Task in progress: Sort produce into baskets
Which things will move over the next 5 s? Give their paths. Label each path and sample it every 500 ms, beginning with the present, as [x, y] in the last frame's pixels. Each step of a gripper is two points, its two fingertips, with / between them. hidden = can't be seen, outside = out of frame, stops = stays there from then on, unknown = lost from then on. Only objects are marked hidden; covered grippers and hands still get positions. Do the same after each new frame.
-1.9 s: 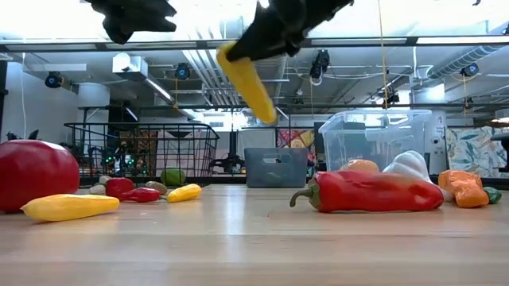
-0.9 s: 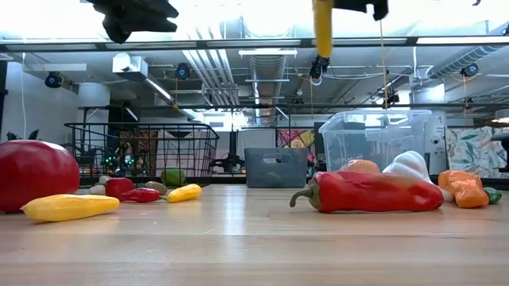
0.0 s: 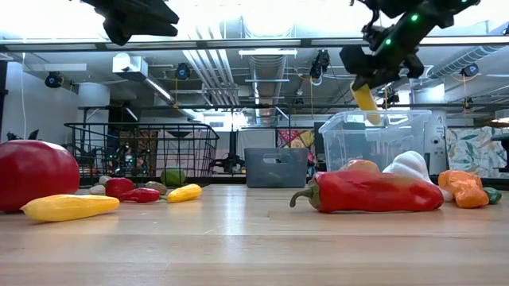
yellow corn cob: [367, 103] [375, 120] [380, 132] [382, 139] [382, 144] [380, 148] hidden hidden hidden hidden hidden
robot's left gripper: [176, 30]/[177, 21] [176, 30]/[177, 20] [176, 30]/[177, 20] [176, 30]/[177, 20] [176, 30]/[177, 20] [176, 30]/[177, 20] [175, 30]/[175, 19] [173, 32]/[172, 20] [171, 29]/[169, 16] [166, 33]/[162, 20] [154, 52]/[146, 37]
robot's right gripper: [355, 90]/[363, 90] [362, 112]/[370, 111] [364, 123]/[371, 122] [363, 138]/[370, 138] [362, 142]/[367, 142] [356, 145]/[365, 144] [352, 125]/[362, 125] [316, 72]/[324, 79] [291, 14]/[295, 29] outside/[292, 2] outside

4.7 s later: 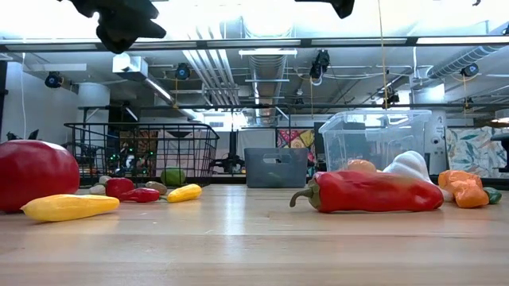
small red chili pepper: [141, 195] [141, 195] [141, 195] [141, 195] [141, 195] [147, 178] [178, 122] [238, 89] [269, 103] [268, 121] hidden
robot's left gripper: [161, 31]/[156, 16] [153, 84]/[144, 73] [154, 138]/[142, 136] [150, 176]/[136, 182] [152, 190]/[142, 198] [144, 194]/[143, 195] [187, 96]/[187, 96] [261, 55]/[261, 55] [273, 101]/[273, 101] [271, 120]/[271, 120] [268, 120]/[272, 122]
robot's right gripper: outside outside outside outside/[296, 9] outside/[298, 12] outside/[298, 12] outside/[298, 12] outside outside outside outside

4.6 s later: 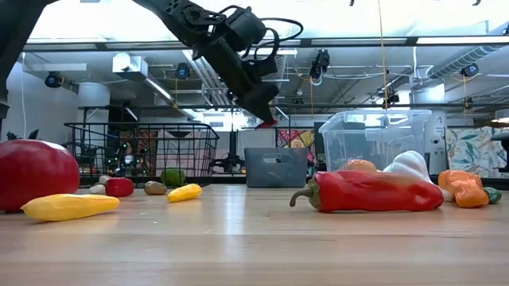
long red pepper: [371, 191] [371, 191] [371, 191] [371, 191] [371, 191] [371, 191] [371, 191] [370, 191] [369, 191] [319, 133] [302, 90]
robot's left gripper: [270, 120]/[272, 121] [266, 119]/[271, 121] [240, 71]/[242, 70] [174, 59]/[171, 49] [119, 68]/[107, 57] [111, 79]/[99, 70] [112, 81]/[101, 72] [115, 81]/[104, 73] [123, 77]/[114, 68] [129, 72]/[121, 63] [129, 72]/[122, 62]
robot's right gripper: outside outside outside outside outside/[304, 18] [315, 38]/[315, 54] [371, 73]/[353, 88] [391, 181]/[365, 174] [382, 202]/[363, 193] [337, 160]/[331, 160] [283, 76]/[288, 78]

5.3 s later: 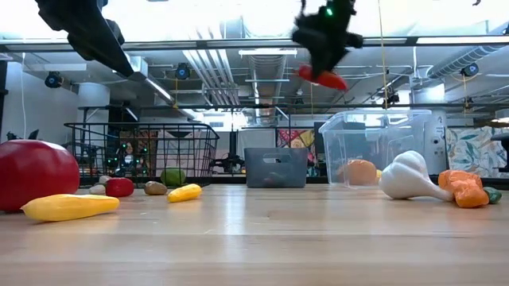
long red pepper: [321, 77] [363, 113] [367, 123] [372, 168] [372, 171] stops
robot's left gripper: [129, 72]/[122, 62] [127, 74]/[120, 64] [128, 74]/[121, 64] [130, 73]/[124, 64] [128, 81]/[122, 73] [138, 74]/[134, 64] [139, 73]/[136, 63] [131, 81]/[127, 72] [74, 83]/[61, 63] [70, 94]/[43, 58] [59, 142]/[23, 123]
robot's right gripper: [319, 82]/[326, 81] [357, 116]/[364, 114] [362, 126]/[369, 123] [359, 127]/[369, 122] [351, 116]/[361, 113] [328, 73]/[338, 75] [308, 51]/[316, 56] [299, 35]/[305, 45] [297, 37]/[303, 47] [297, 38]/[303, 48] [300, 46]/[306, 55]

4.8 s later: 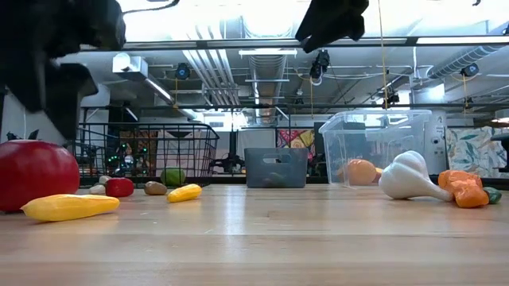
large red pomegranate: [32, 176] [32, 176] [32, 176] [32, 176] [69, 153] hidden hidden hidden hidden hidden hidden
robot's left gripper: [66, 139]/[31, 115] [54, 145]/[20, 131] [52, 156]/[21, 146] [51, 180]/[23, 177] [92, 151]/[67, 146] outside outside outside outside outside outside
robot's right gripper: [299, 42]/[305, 52] [301, 51]/[307, 61] [302, 51]/[307, 61] [301, 51]/[307, 61] [299, 49]/[304, 59] outside/[265, 9] outside outside outside outside outside

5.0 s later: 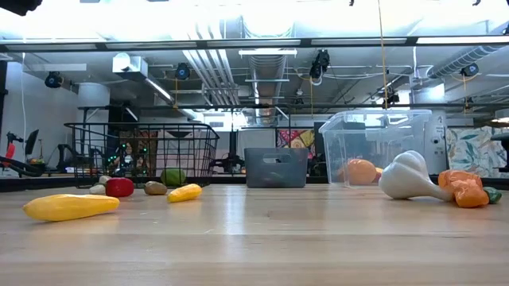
large red pomegranate: hidden hidden [216, 4] [192, 57] [187, 90] [186, 119] [188, 135] [189, 137] [189, 137] [189, 137] [182, 160]
robot's left gripper: outside outside [164, 10]/outside [157, 1]/outside outside outside outside outside stops
robot's right gripper: outside outside outside/[222, 12] [185, 53]/[197, 60] [180, 100]/[193, 103] [181, 125]/[193, 126] [184, 131]/[195, 131] stops

